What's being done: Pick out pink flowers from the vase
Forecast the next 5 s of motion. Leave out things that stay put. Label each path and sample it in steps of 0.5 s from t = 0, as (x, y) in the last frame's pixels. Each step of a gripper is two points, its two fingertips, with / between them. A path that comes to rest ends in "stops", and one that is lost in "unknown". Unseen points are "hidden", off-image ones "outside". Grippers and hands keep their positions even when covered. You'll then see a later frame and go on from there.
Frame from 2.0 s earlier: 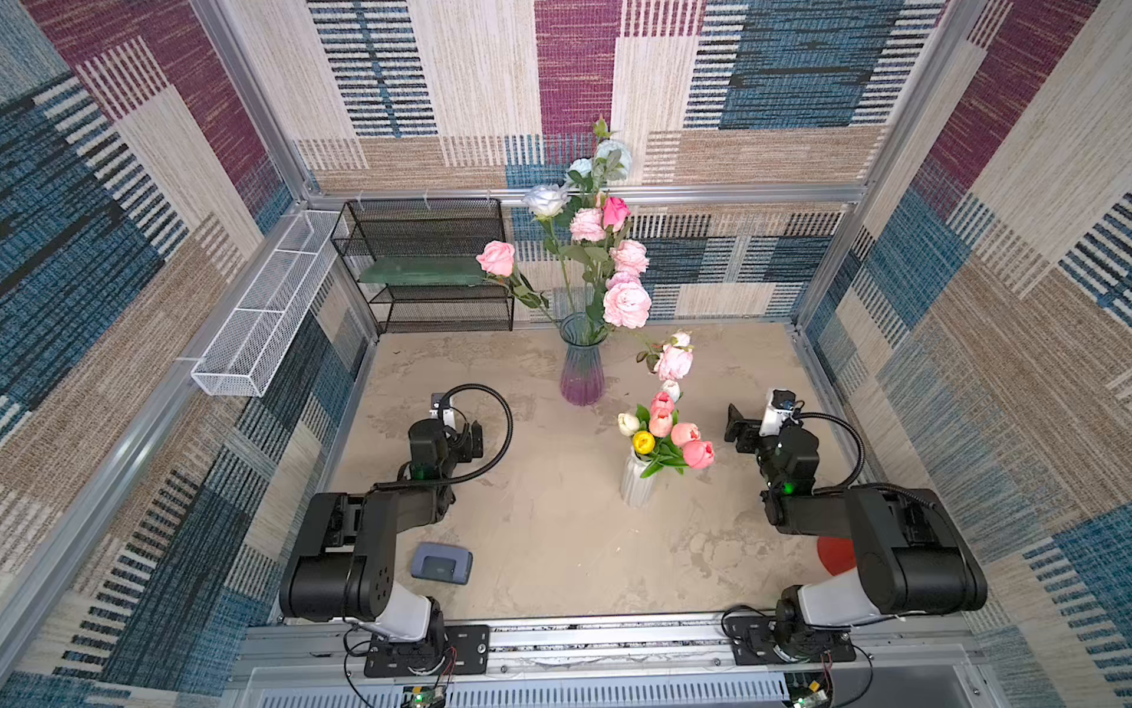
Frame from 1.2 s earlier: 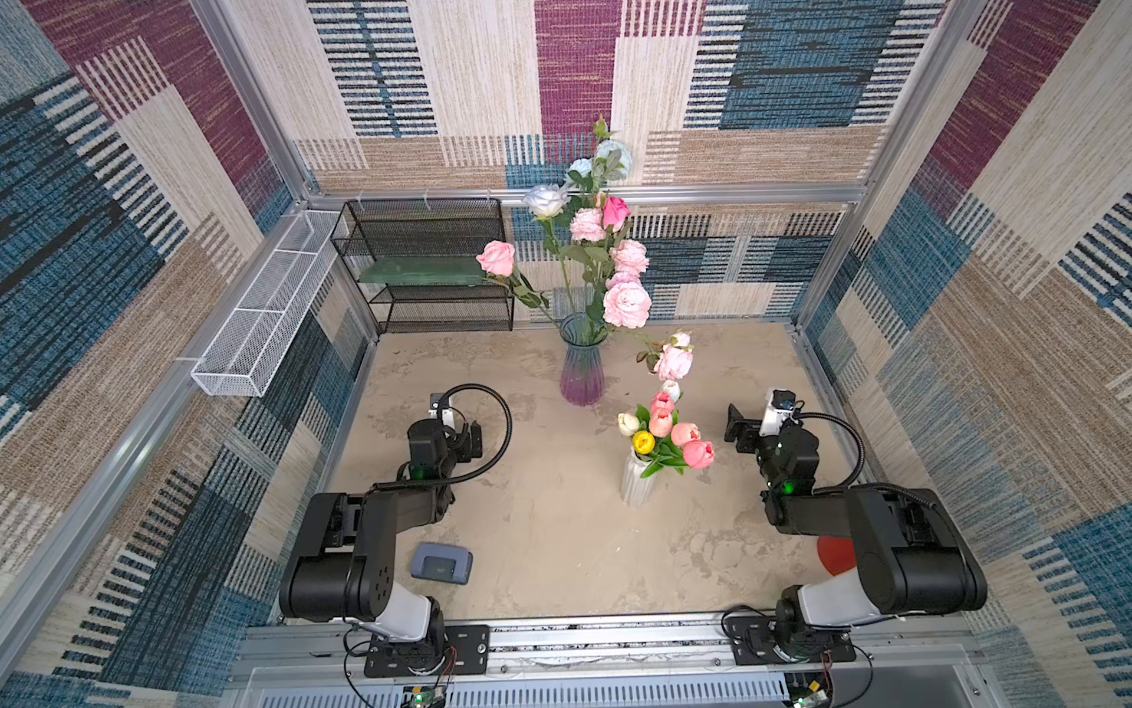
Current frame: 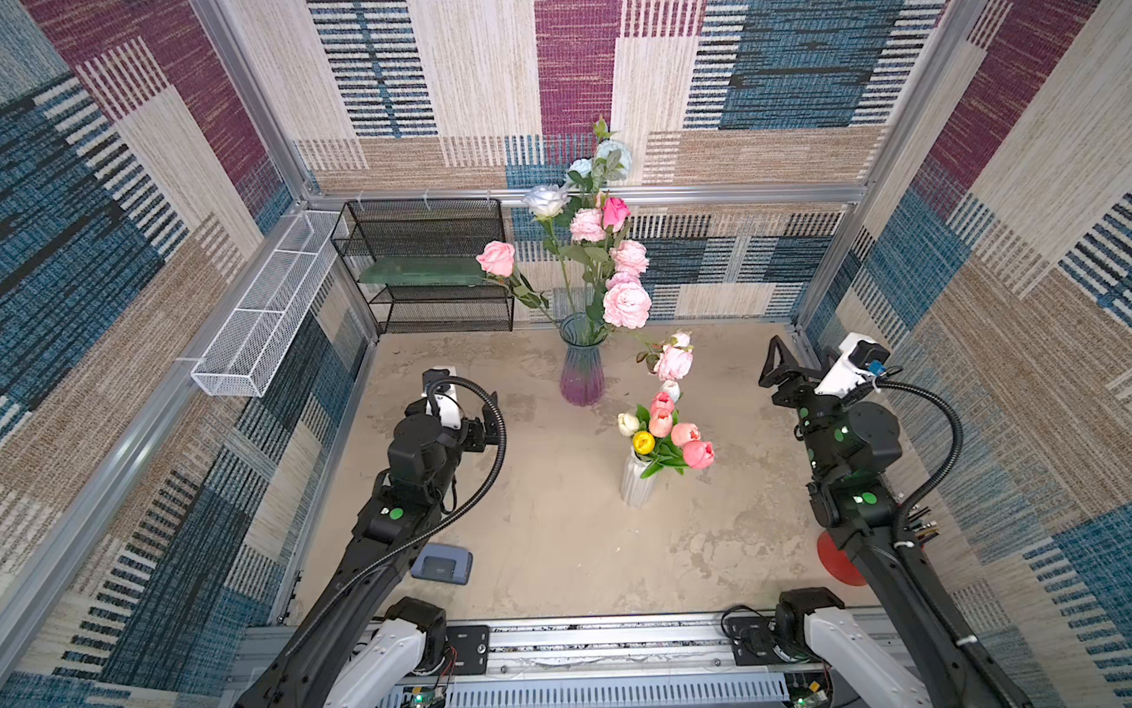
pink tulip: (681, 460) (681, 460) (681, 460) (681, 460) (681, 460) (682, 460) (686, 458) (686, 457) (700, 448) (743, 432) (757, 430)
robot's left gripper: (443, 393)/(495, 395) (471, 434)/(519, 435) (536, 470)/(574, 486) (533, 466)/(571, 489) (526, 462)/(564, 484) (527, 461)/(565, 482) (525, 460)/(563, 481) (524, 459)/(562, 481) (522, 459)/(560, 481) (528, 462)/(563, 487) (525, 465)/(557, 493)
robot's right gripper: (774, 339)/(822, 349) (798, 355)/(842, 365) (757, 428)/(790, 416) (721, 463)/(729, 453) (705, 480)/(712, 467) (676, 489)/(685, 468) (679, 469)/(692, 454) (679, 459)/(682, 456) (701, 444)/(702, 442) (746, 427)/(747, 425) (761, 423)/(762, 421)

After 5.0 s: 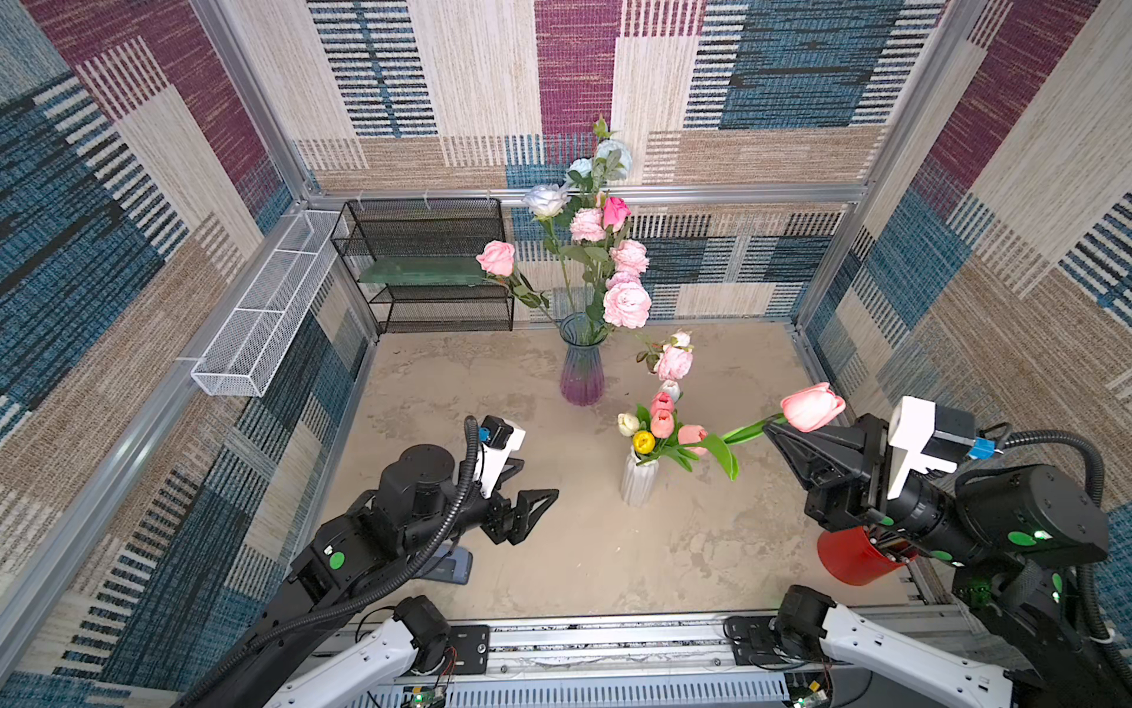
pink tulip: (757, 430) (637, 400) (584, 385) (579, 395) (580, 405) (559, 412) (534, 418) (508, 425) (508, 434) stops
robot's left gripper: (525, 465)/(557, 493) (537, 454)/(562, 487) (543, 450)/(560, 479) (544, 451)/(547, 455) (548, 459)/(549, 460) (533, 493)/(534, 493) (521, 494)/(522, 494) (515, 464)/(516, 464) (505, 478)/(512, 476) (492, 459)/(506, 456) (519, 480)/(535, 484)
robot's right gripper: (761, 423)/(762, 421) (646, 379)/(647, 378) (599, 359)/(600, 359) (595, 359)/(596, 359) (605, 358)/(616, 356) (702, 350)/(715, 345) (700, 354)/(722, 349) (697, 368)/(717, 359) (703, 367)/(725, 358) (735, 376)/(764, 360) (732, 466)/(741, 455)

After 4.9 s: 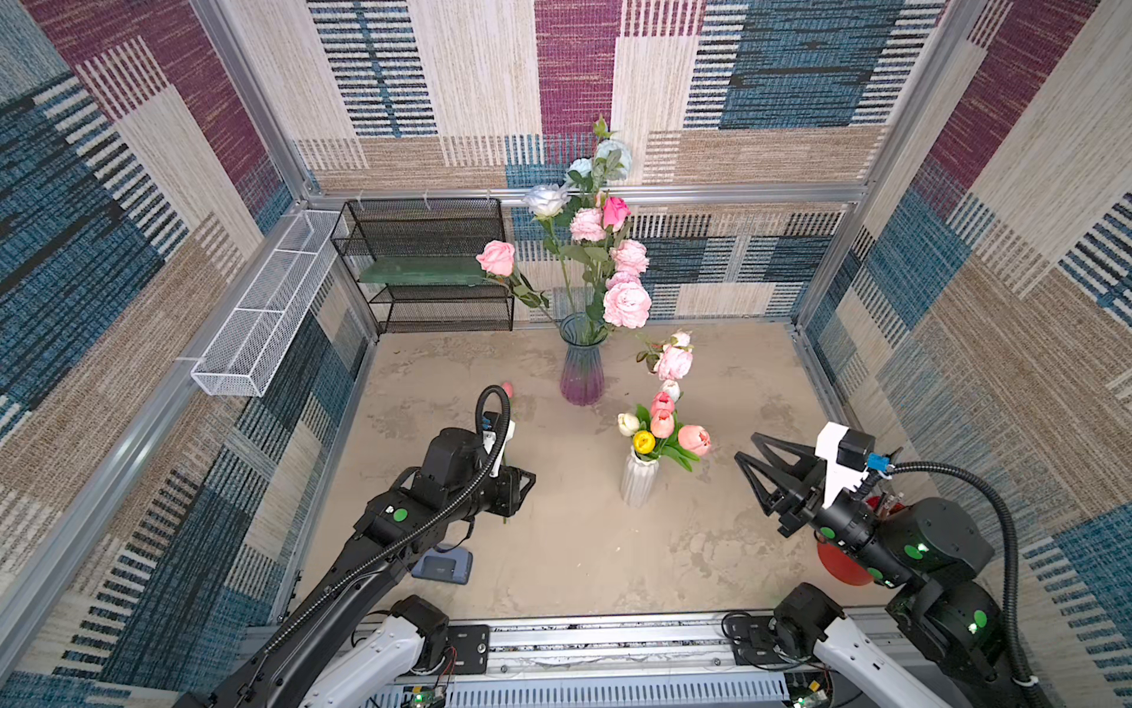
pink tulip: (676, 448) (676, 448) (676, 448) (679, 446) (681, 445) (691, 434) (740, 398) (748, 398) (633, 435) (585, 438) (582, 436)
robot's left gripper: (518, 475)/(534, 479) (518, 486)/(533, 492) (521, 485)/(536, 492) (520, 486)/(535, 493) (519, 485)/(534, 492) (518, 485)/(534, 492) (518, 485)/(535, 494) (523, 473)/(540, 490) (541, 471)/(557, 494) (550, 474)/(563, 494) (560, 488)/(560, 489)
robot's right gripper: (735, 454)/(750, 437) (695, 485)/(699, 477) (676, 482)/(684, 469) (676, 455)/(687, 444) (674, 442)/(681, 436) (692, 426)/(694, 425) (745, 385)/(747, 383) (795, 371)/(797, 368) (631, 416)/(632, 415) (598, 397)/(599, 396) (597, 397)/(599, 397)

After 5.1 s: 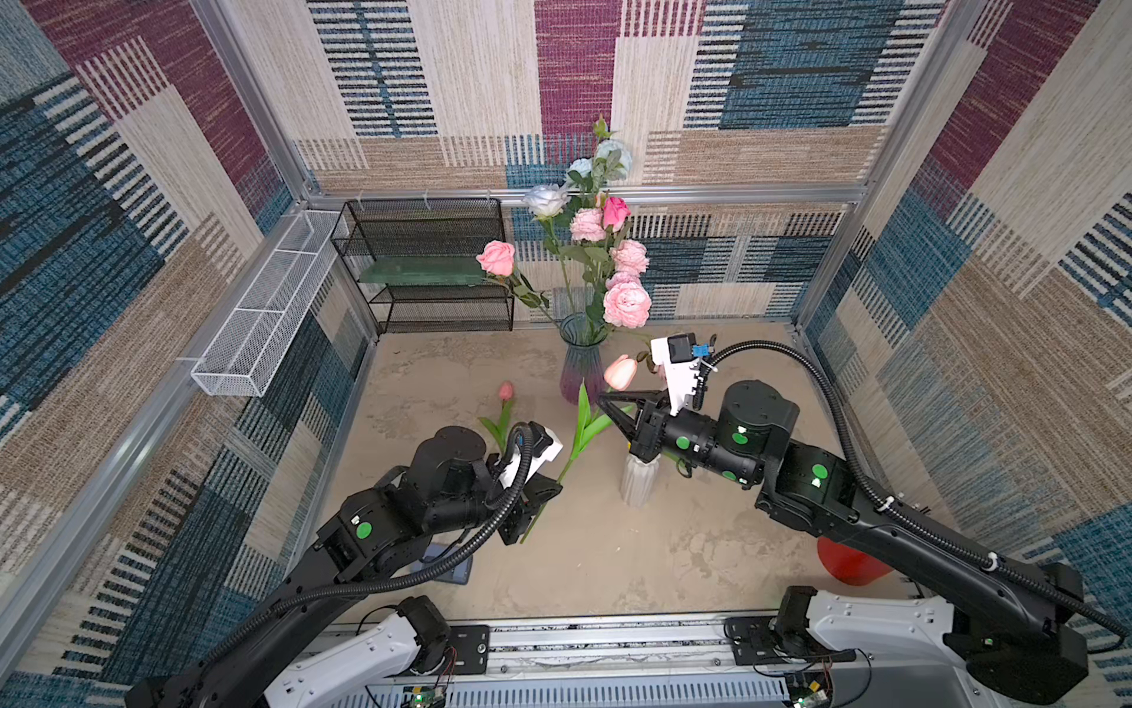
pink tulip: (582, 435) (570, 438) (538, 429) (525, 433) (518, 439) stops
robot's left gripper: (559, 488)/(560, 489) (551, 493)/(552, 494) (526, 476)/(527, 476) (522, 465)/(523, 465) (515, 470)/(516, 470) (511, 473)/(513, 473) (502, 458)/(511, 456) (520, 469)/(531, 470) (515, 484)/(526, 487) stops
robot's right gripper: (598, 398)/(600, 397) (634, 404)/(649, 391) (704, 405)/(719, 389) (710, 411)/(727, 395) (715, 413)/(733, 398) (714, 413)/(732, 398) (722, 415)/(739, 401) (713, 482)/(725, 464) (710, 477)/(720, 470) (705, 461)/(717, 455) (693, 459)/(702, 451)

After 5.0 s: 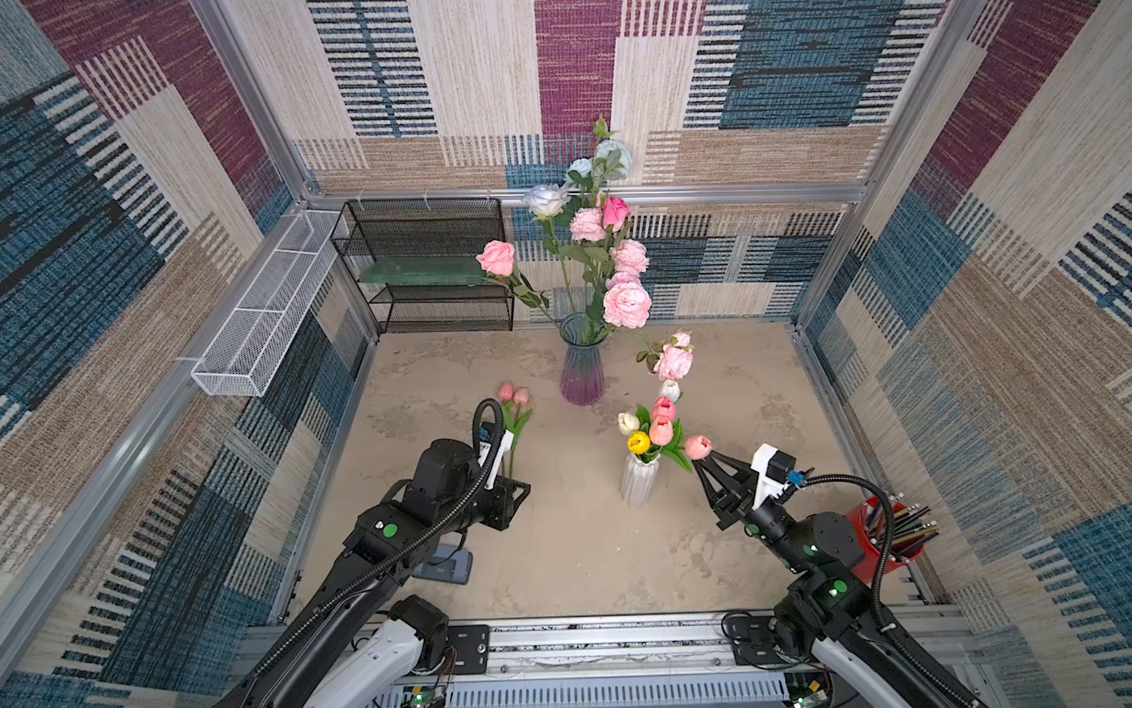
pink tulip: (679, 455) (677, 456) (676, 457) (679, 451) (699, 439) (757, 411) (775, 419) (690, 433) (630, 436) (630, 435) (610, 436)
robot's left gripper: (518, 486)/(529, 489) (518, 485)/(529, 489) (518, 485)/(529, 489) (518, 485)/(529, 489) (517, 484)/(528, 488) (514, 477)/(528, 483) (515, 461)/(530, 472) (547, 465)/(561, 484) (588, 472)/(598, 492) (589, 476)/(590, 477) (576, 481)/(577, 482)
robot's right gripper: (693, 459)/(702, 451) (683, 460)/(691, 451) (676, 457)/(683, 448) (682, 449)/(683, 448) (707, 434)/(708, 433) (775, 406)/(776, 405) (814, 411)/(815, 409) (711, 413)/(711, 412) (645, 418)/(645, 417) (650, 414)/(651, 413) (675, 423)/(681, 405)

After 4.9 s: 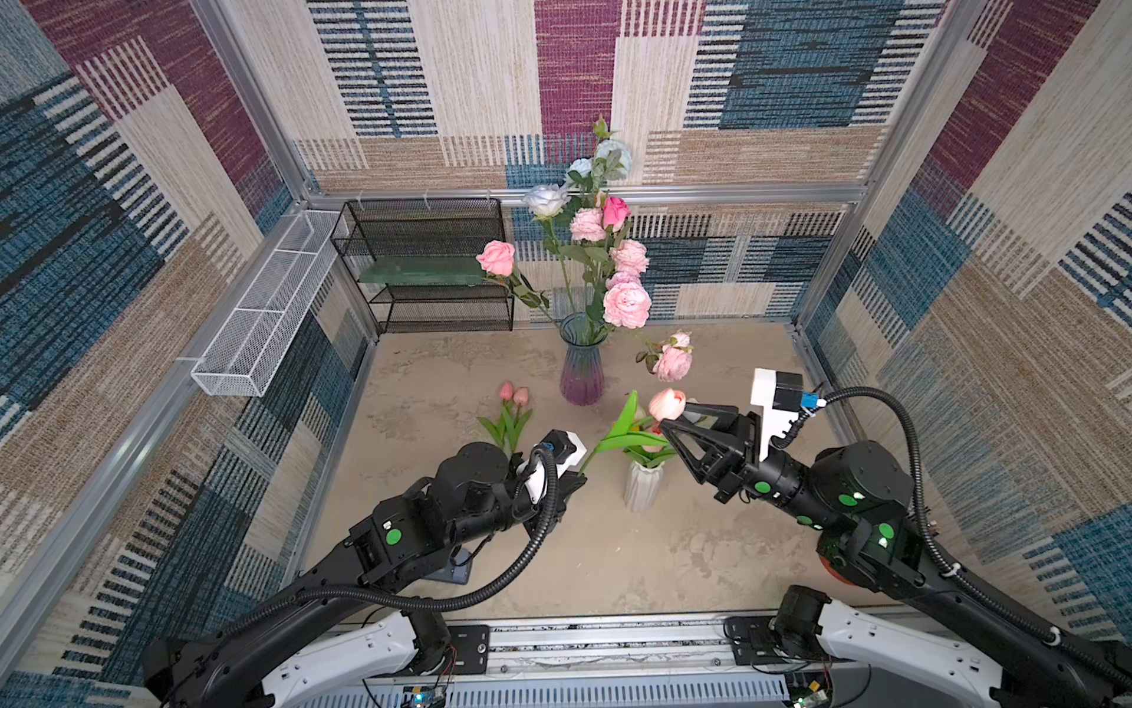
pink tulip: (624, 439) (554, 424) (519, 423) (507, 432) stops
robot's left gripper: (583, 479)/(584, 480) (527, 473)/(528, 473) (507, 465)/(507, 465) (503, 465)/(503, 465) (500, 468)/(505, 465) (493, 454)/(502, 450) (517, 463)/(527, 465) (510, 491)/(522, 496) stops
robot's right gripper: (661, 423)/(667, 406) (716, 432)/(723, 409) (707, 442)/(717, 419) (714, 446)/(724, 422) (709, 446)/(721, 423) (721, 446)/(732, 424) (712, 458)/(718, 454) (683, 452)/(688, 447) (675, 469)/(679, 461) (650, 481)/(657, 470) (648, 458)/(656, 450)

